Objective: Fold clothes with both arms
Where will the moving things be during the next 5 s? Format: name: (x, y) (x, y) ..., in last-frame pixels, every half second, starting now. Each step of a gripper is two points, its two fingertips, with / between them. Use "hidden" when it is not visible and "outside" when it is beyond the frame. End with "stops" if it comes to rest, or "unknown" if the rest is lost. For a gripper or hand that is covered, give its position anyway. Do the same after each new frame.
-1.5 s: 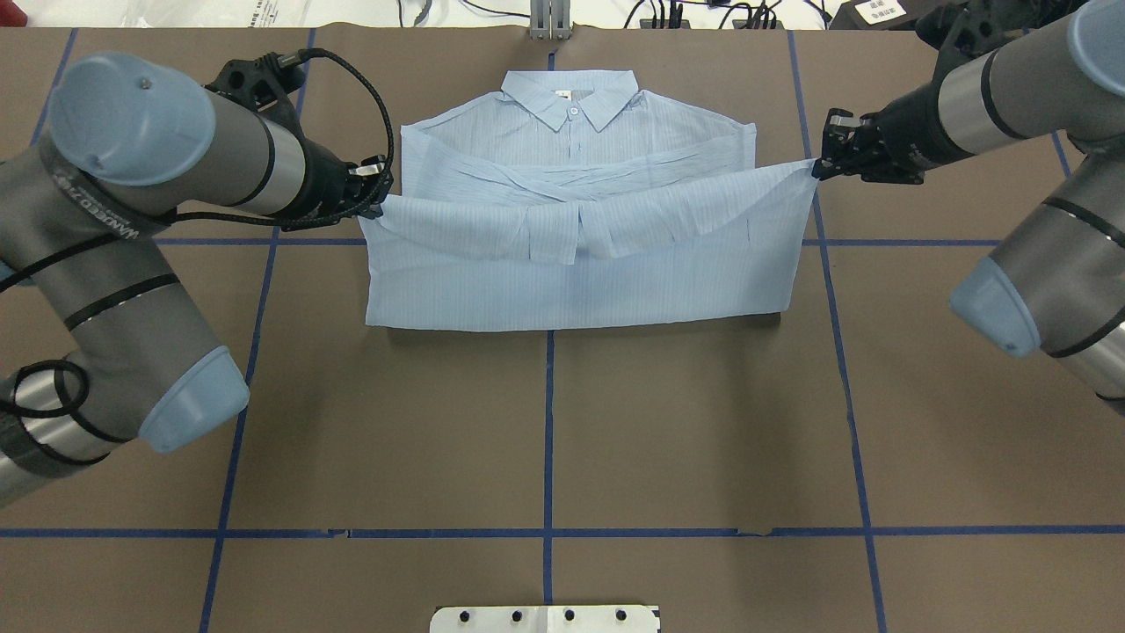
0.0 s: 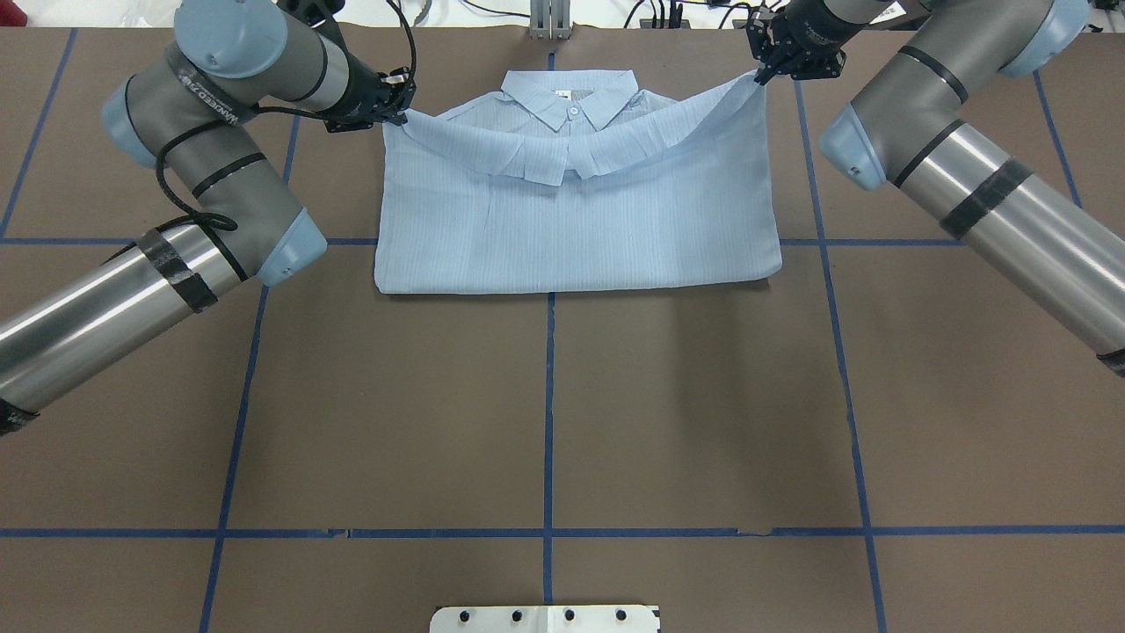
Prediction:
light blue collared shirt: (577, 193) (577, 193) (577, 193) (577, 193) (577, 193) (577, 193) (577, 193) (577, 194) (578, 195) (637, 255) (686, 319)
robot's left gripper: (401, 118)/(401, 118) (394, 119)/(394, 119) (390, 121)/(397, 117) (367, 125)/(411, 103) (364, 122)/(417, 94) (368, 119)/(422, 89) (368, 118)/(421, 88) (362, 123)/(416, 93) (360, 125)/(413, 95) (361, 122)/(414, 92) (343, 131)/(396, 101)
robot's right gripper: (758, 79)/(758, 79) (760, 86)/(760, 86) (751, 95)/(751, 95) (723, 102)/(764, 113) (733, 163)/(791, 177) (741, 246)/(797, 255) (737, 268)/(786, 274) (760, 263)/(775, 266) (778, 270)/(778, 270) (841, 359)/(841, 359) (836, 515)/(836, 515)

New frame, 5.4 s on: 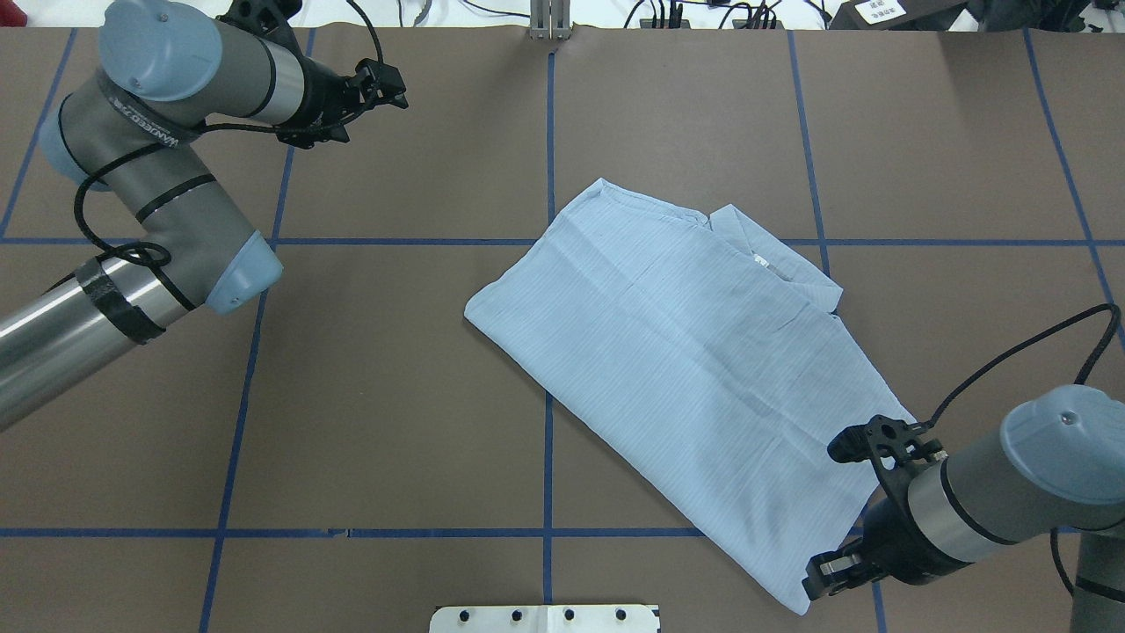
light blue collared shirt: (700, 373) (700, 373) (700, 373) (700, 373) (700, 373) (700, 373) (700, 373) (700, 373) (672, 357) (622, 314) (593, 282)
robot's left gripper: (350, 135)/(404, 105) (412, 212)/(467, 183) (453, 306)/(509, 276) (457, 329)/(510, 302) (461, 328)/(508, 305) (464, 327)/(507, 306) (473, 325)/(504, 310) (492, 316)/(492, 316) (463, 255)/(463, 255) (452, 152)/(453, 152) (470, 96)/(470, 96)
robot's right gripper: (811, 587)/(818, 585) (737, 479)/(793, 469) (747, 377)/(809, 376) (752, 363)/(813, 363) (754, 360)/(816, 361) (758, 357)/(819, 358) (763, 354)/(825, 356) (766, 352)/(828, 354) (769, 349)/(831, 352) stops

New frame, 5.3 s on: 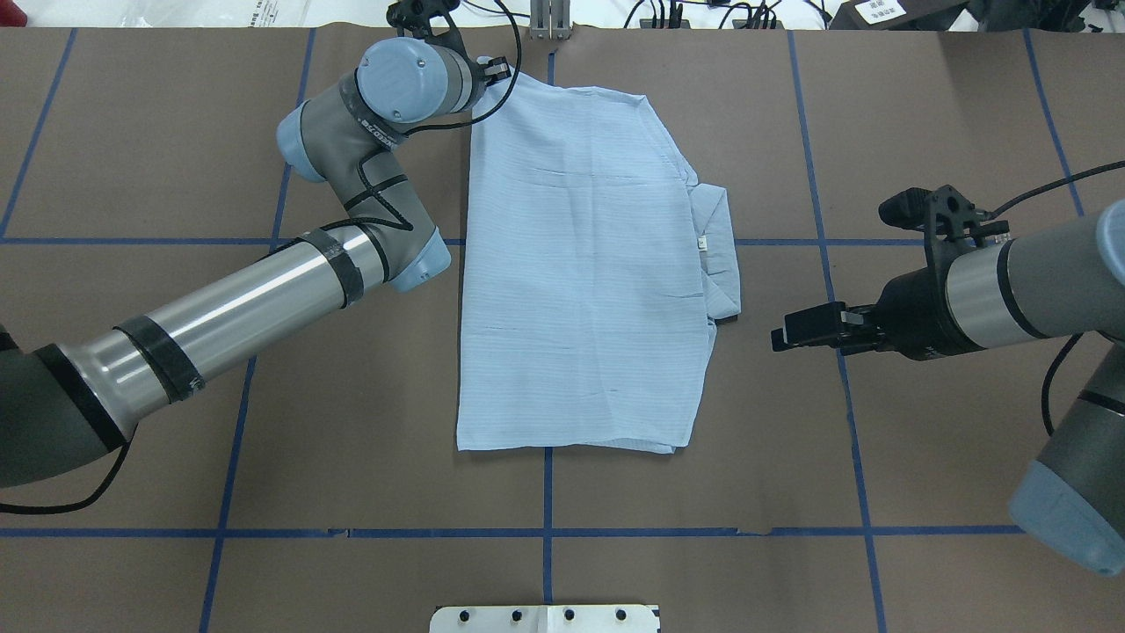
robot's left gripper: (480, 82)/(480, 82) (472, 85)/(487, 80) (456, 92)/(510, 74) (429, 157)/(486, 136) (414, 296)/(472, 265) (457, 421)/(511, 384) (454, 448)/(509, 411) (455, 451)/(506, 417) (457, 452)/(505, 420) (457, 451)/(501, 422) (467, 446)/(496, 427)

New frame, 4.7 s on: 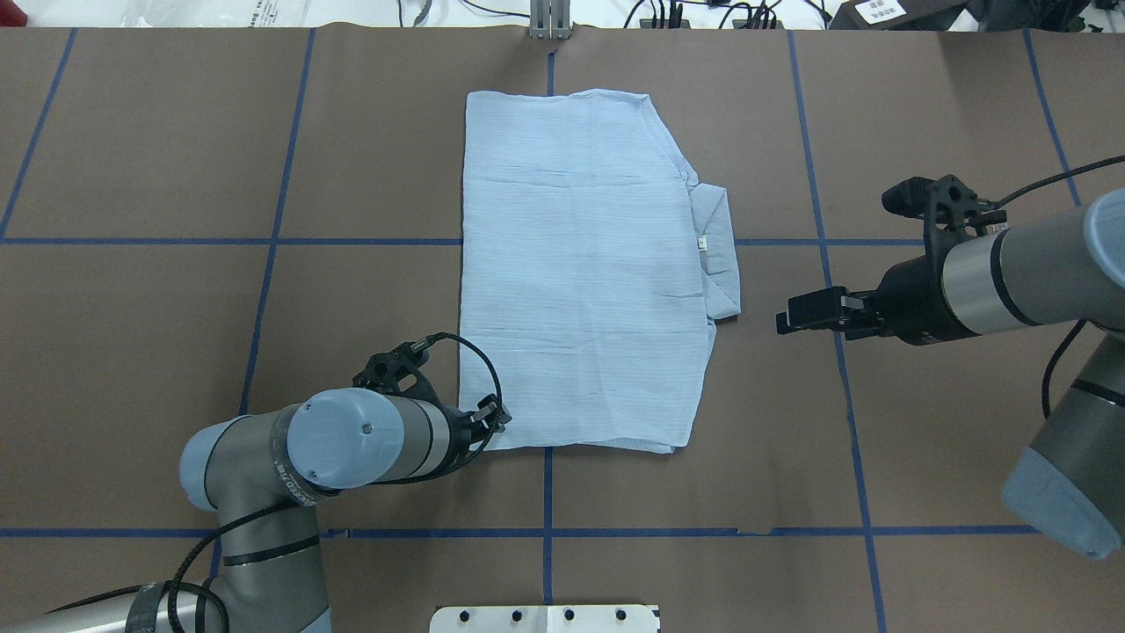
robot's left gripper: (458, 451)/(501, 422) (474, 441)/(490, 431) (486, 434)/(487, 433) (491, 431)/(492, 430) stops
robot's right gripper: (778, 325)/(841, 331) (780, 324)/(843, 330) (782, 324)/(844, 330) (776, 328)/(841, 336) (693, 371)/(762, 390) (629, 400)/(695, 430) (631, 403)/(689, 443) (634, 414)/(690, 455) (636, 422)/(686, 458) (655, 438)/(664, 444) (654, 437)/(666, 445)

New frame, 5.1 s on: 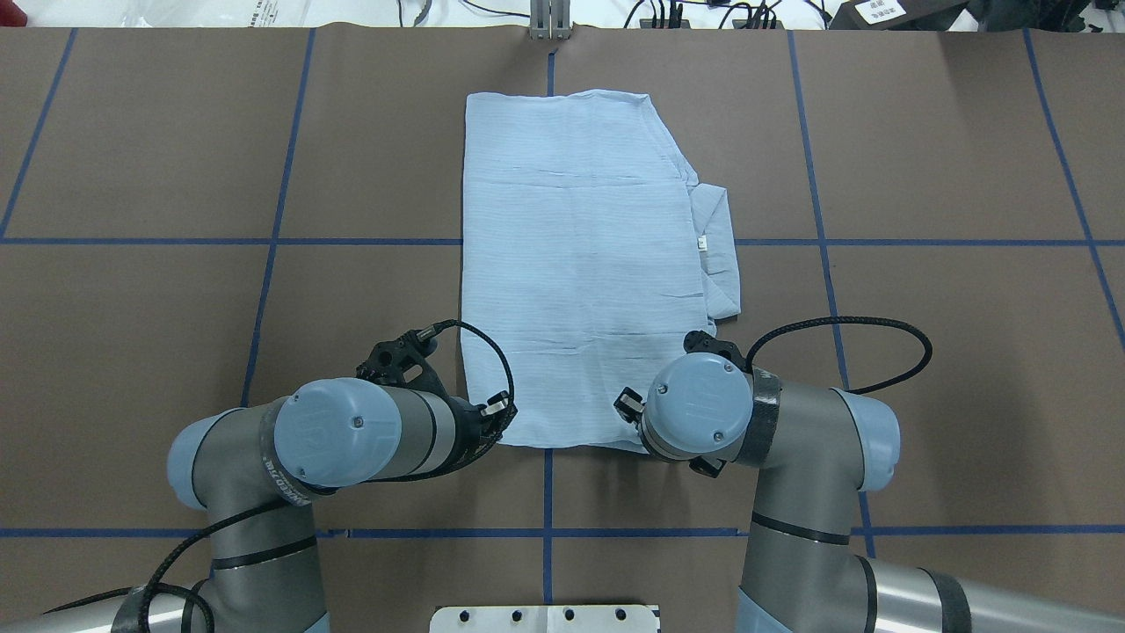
light blue collared shirt: (585, 273) (585, 273) (585, 273) (585, 273) (585, 273) (585, 274) (585, 275) (585, 276) (586, 279) (588, 300) (580, 361)
robot's left gripper: (495, 431)/(496, 431) (495, 430)/(496, 430) (495, 430)/(496, 430) (495, 430)/(496, 429) (494, 430)/(495, 429) (494, 430)/(494, 429) (494, 430)/(494, 429) (494, 430)/(494, 429) (496, 431)/(497, 430) (514, 461)/(515, 461) (515, 549)/(516, 548)
robot's right gripper: (649, 433)/(671, 448) (636, 421)/(688, 459) (636, 422)/(687, 459) (634, 426)/(686, 463) (634, 428)/(685, 463) (643, 436)/(673, 457) (650, 441)/(666, 452) (651, 444)/(652, 445) (644, 436)/(645, 437) (642, 452)/(643, 453) (648, 502)/(649, 503)

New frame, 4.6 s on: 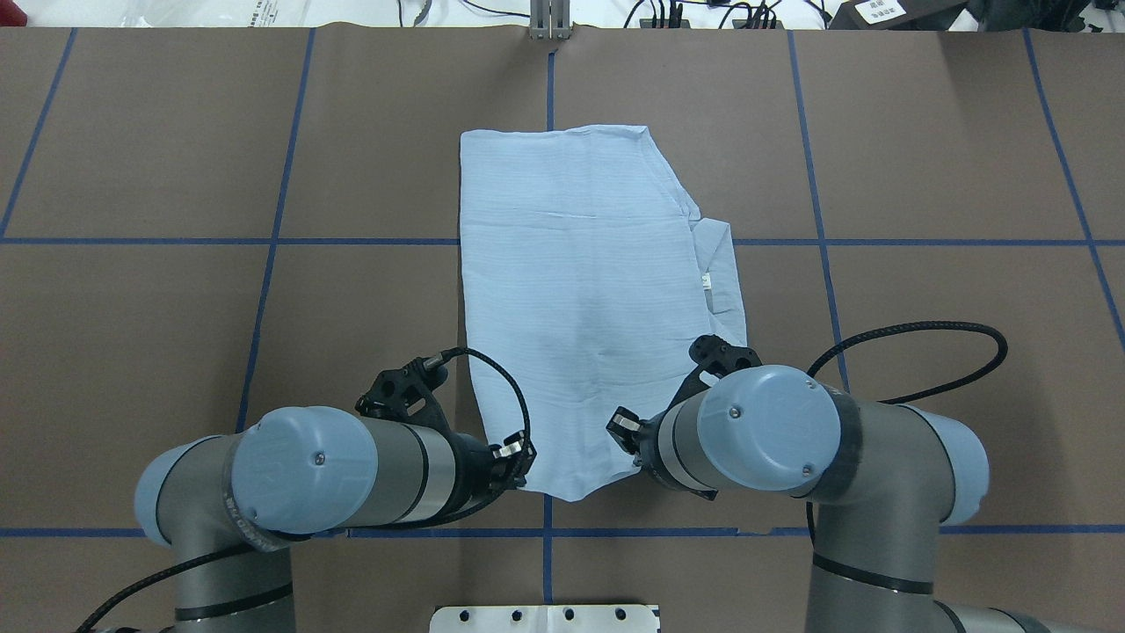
light blue collared shirt: (589, 308) (579, 371) (574, 382) (574, 359) (572, 340) (570, 327) (568, 315) stops
robot's left gripper: (518, 473)/(519, 473) (510, 562)/(511, 561) (482, 570)/(483, 570) (467, 464)/(468, 463) (450, 359)/(451, 358) (448, 280)/(449, 279) (438, 243)/(438, 243) (445, 237)/(445, 236) (445, 232)/(446, 231) (437, 224)/(452, 212) (380, 192)/(429, 151)
robot's right gripper: (641, 458)/(642, 459) (650, 513)/(651, 514) (649, 515)/(651, 516) (642, 416)/(643, 417) (628, 322)/(629, 322) (613, 244)/(614, 244) (601, 218)/(602, 219) (594, 216)/(595, 217) (597, 219)/(599, 219) (581, 200)/(610, 217) (555, 194)/(611, 225)

